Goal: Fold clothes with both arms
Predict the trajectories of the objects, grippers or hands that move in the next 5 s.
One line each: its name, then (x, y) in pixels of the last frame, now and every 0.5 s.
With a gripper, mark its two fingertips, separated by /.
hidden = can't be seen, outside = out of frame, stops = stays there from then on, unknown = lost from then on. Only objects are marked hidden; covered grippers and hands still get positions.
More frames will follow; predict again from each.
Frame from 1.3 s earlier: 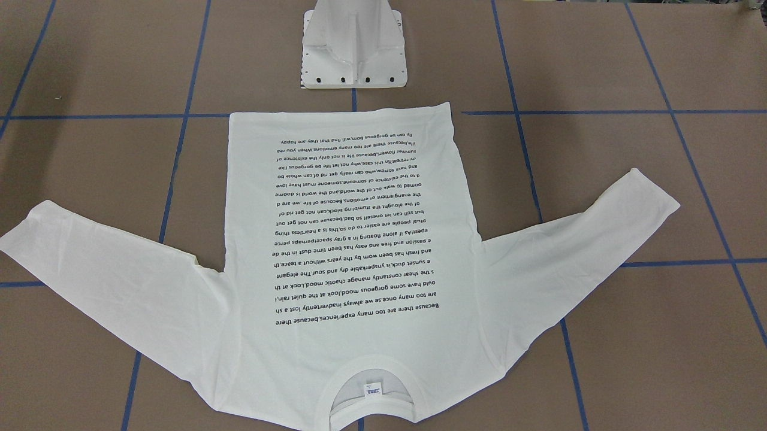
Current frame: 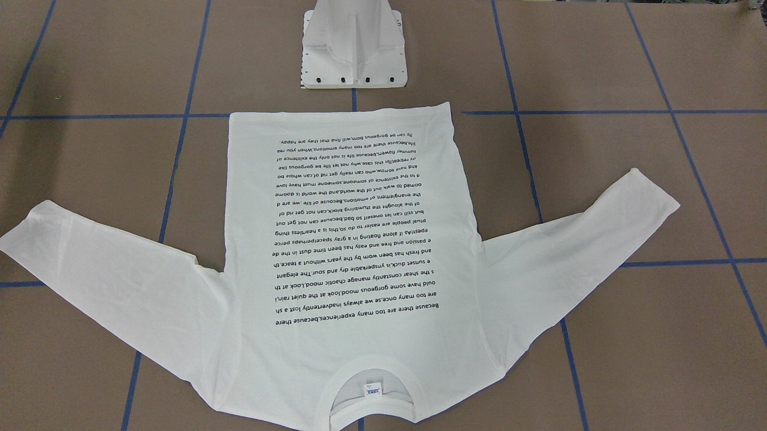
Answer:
white long-sleeve printed shirt: (345, 272) (345, 272) (345, 272) (345, 272) (345, 272) (345, 272) (346, 272) (348, 273) (353, 273) (365, 271) (378, 270)
robot's right gripper: outside outside outside (29, 207)/outside (52, 216)/(17, 211) (56, 218)/(27, 214) (53, 218)/(42, 217) (47, 221)/(47, 221) (95, 252)/(94, 252) (224, 252)/(223, 252) (363, 228)/(362, 228)

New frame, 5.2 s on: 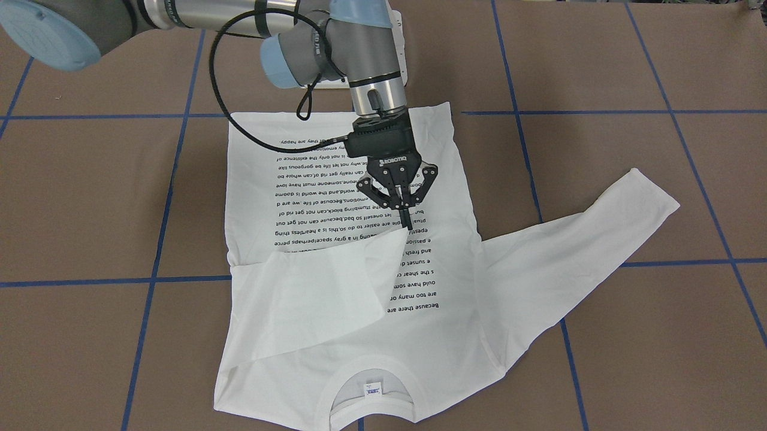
robot's left gripper: outside outside outside outside outside outside (748, 172)/(699, 154) (725, 187)/(683, 175) (671, 190)/(634, 180) (655, 190)/(621, 181) (652, 186)/(620, 178)
robot's right gripper: (406, 230)/(405, 230) (444, 220)/(438, 221) (465, 204)/(430, 210) (412, 247)/(366, 241) (329, 301)/(274, 291) (113, 288)/(48, 291) outside outside stops

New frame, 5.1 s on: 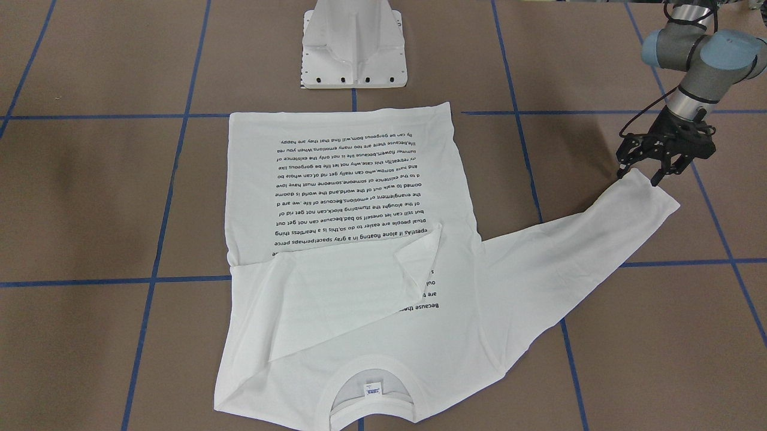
white long-sleeve printed shirt: (383, 269) (382, 270) (381, 270) (379, 271) (372, 271) (364, 272) (360, 272) stops
robot's left gripper: (651, 186)/(619, 178) (643, 184)/(622, 179) (628, 182)/(627, 182) (594, 197)/(593, 196) (496, 243)/(495, 242) (381, 254)/(380, 254) (319, 229)/(317, 229) (299, 200)/(297, 199) (305, 193)/(280, 181) (376, 224)/(333, 201) (509, 256)/(463, 225)
robot's right gripper: outside outside outside outside outside outside outside outside outside (108, 223)/(49, 227) (245, 243)/(193, 243)

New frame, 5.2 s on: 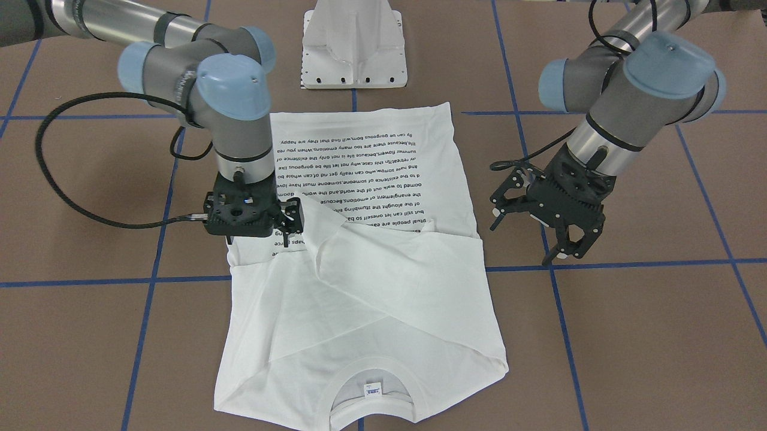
robot's left gripper: (540, 262)/(493, 229) (555, 264)/(508, 231) (556, 263)/(509, 231) (556, 263)/(509, 231) (553, 262)/(506, 230) (549, 259)/(502, 228) (528, 221)/(483, 195) (477, 153)/(438, 135) (471, 133)/(434, 123) (465, 119)/(432, 113) (454, 113)/(438, 111)
robot's right gripper: (283, 244)/(232, 242) (344, 248)/(299, 240) (338, 245)/(297, 235) (310, 237)/(270, 227) (246, 261)/(202, 257) (216, 256)/(161, 255) (210, 186)/(156, 187) (182, 156)/(140, 159) (196, 139)/(155, 138) (204, 127)/(163, 124) (207, 126)/(165, 123)

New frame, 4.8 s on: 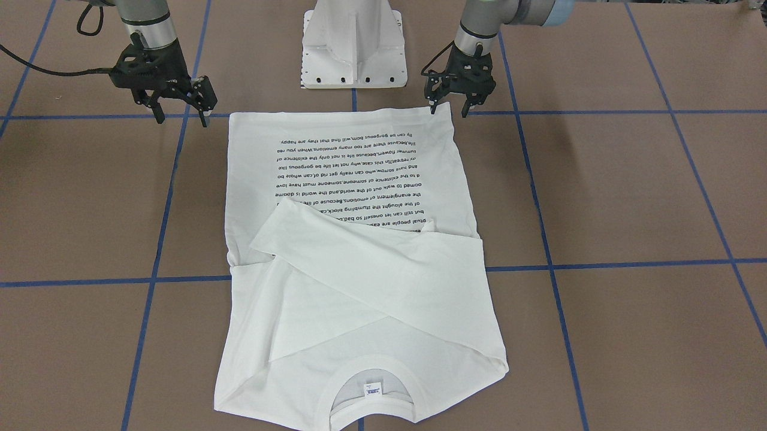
white long-sleeve printed shirt: (356, 271) (356, 271) (356, 271) (356, 271) (356, 271) (355, 271) (355, 271) (355, 271) (355, 271) (353, 265) (346, 247)
robot's left gripper: (461, 114)/(433, 111) (452, 111)/(439, 110) (449, 111)/(441, 110) (437, 102)/(437, 102) (427, 96)/(427, 96) stops
robot's right gripper: (206, 126)/(164, 123) (207, 126)/(166, 123) (209, 124)/(168, 122) (228, 114)/(189, 112) (245, 106)/(207, 104) (246, 107)/(210, 107) (241, 117)/(211, 115) (242, 118)/(218, 117) (246, 118)/(222, 117) (248, 120)/(227, 119) (239, 121)/(236, 121)

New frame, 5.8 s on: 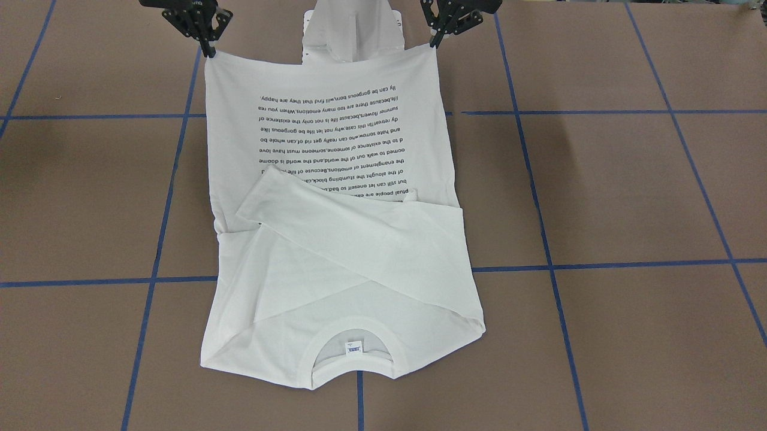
white long-sleeve printed shirt: (337, 220) (336, 205) (334, 191) (337, 214) (340, 238) stops
robot's left gripper: (434, 45)/(434, 45) (441, 12)/(440, 12) (460, 74)/(459, 74) (472, 144)/(471, 144) (467, 225)/(467, 225) (465, 264)/(465, 264) (465, 265)/(465, 265) (489, 239)/(458, 231) (489, 186)/(450, 173) (462, 170)/(436, 162) (443, 162)/(443, 161)
robot's right gripper: (212, 57)/(210, 56) (195, 21)/(193, 20) (188, 54)/(186, 54) (174, 122)/(172, 122) (192, 210)/(190, 209) (209, 256)/(208, 256) (218, 260)/(215, 259) (224, 253)/(190, 246) (225, 248)/(176, 238) stops

